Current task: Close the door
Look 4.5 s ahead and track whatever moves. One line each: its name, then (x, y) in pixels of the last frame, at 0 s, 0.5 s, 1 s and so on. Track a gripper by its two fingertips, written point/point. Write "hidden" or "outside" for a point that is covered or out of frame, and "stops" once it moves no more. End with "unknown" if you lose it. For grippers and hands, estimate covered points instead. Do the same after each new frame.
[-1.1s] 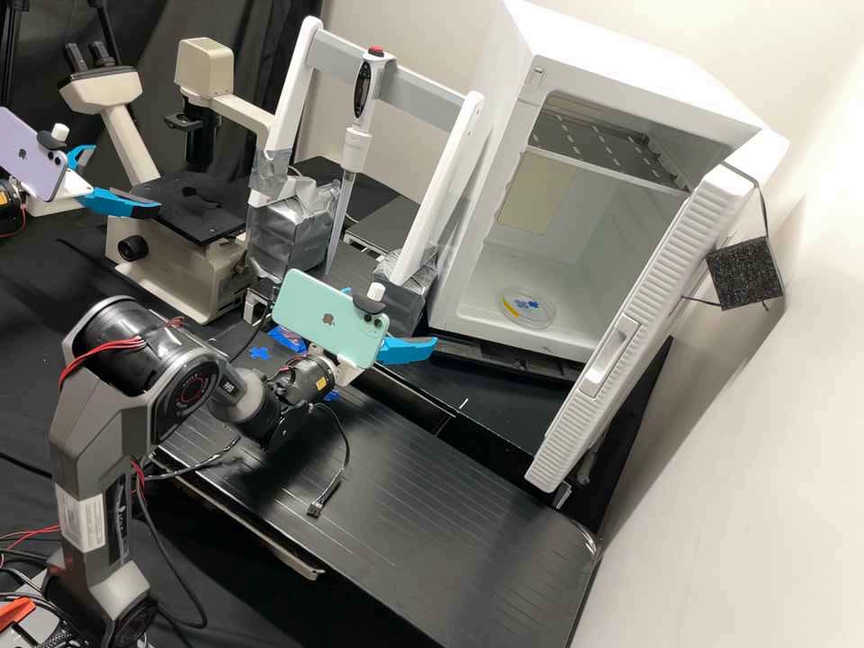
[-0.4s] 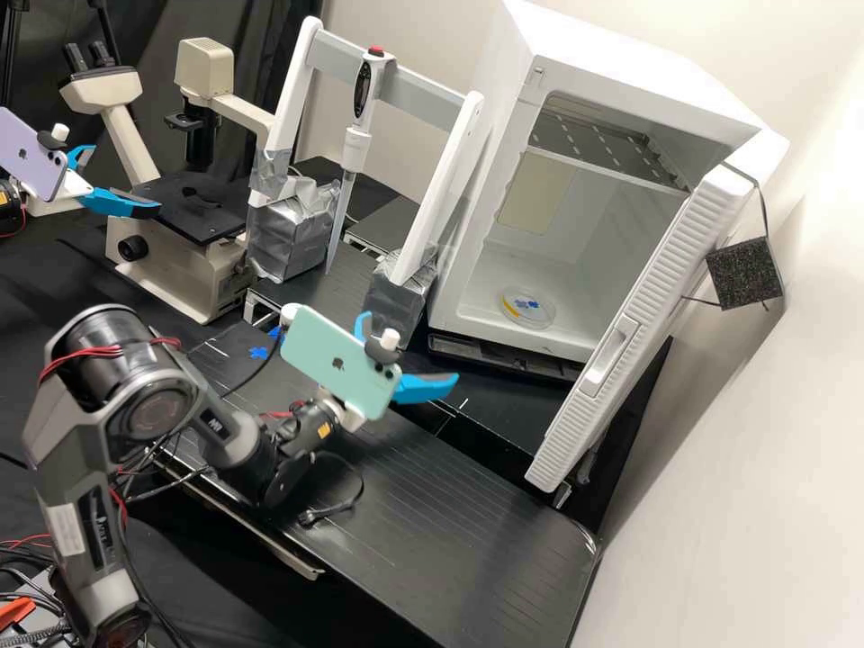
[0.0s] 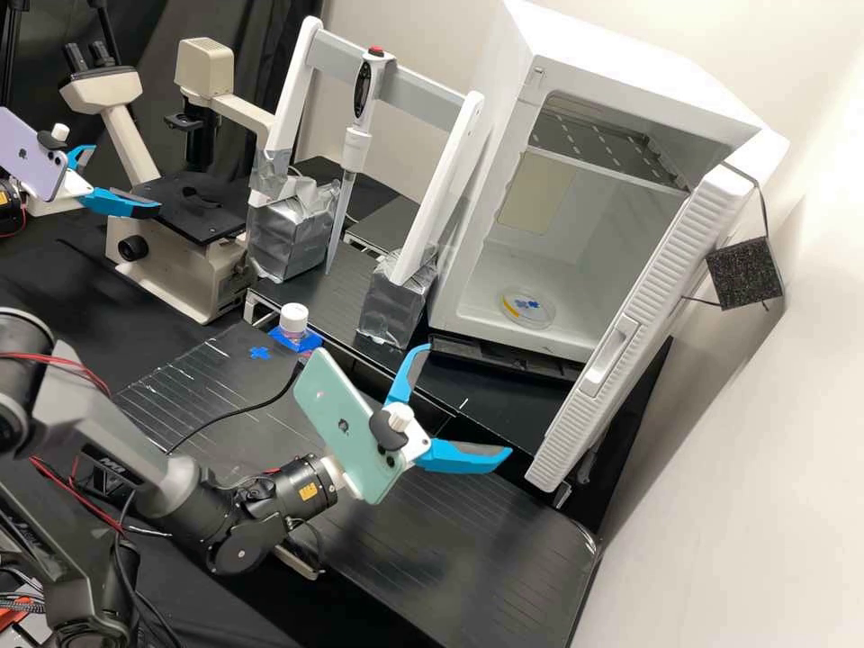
white incubator door: (661, 301) (661, 301) (661, 301) (653, 294) (644, 288) (633, 278) (610, 256) (604, 245) (598, 234) (594, 227)
robot's right gripper: (508, 459)/(422, 346) (506, 452)/(416, 342) (592, 555)/(529, 412) (610, 484)/(529, 366) (609, 447)/(524, 334) (561, 381)/(460, 284) (532, 317)/(420, 237) (531, 263)/(416, 195) (538, 237)/(421, 179) (536, 282)/(426, 214)

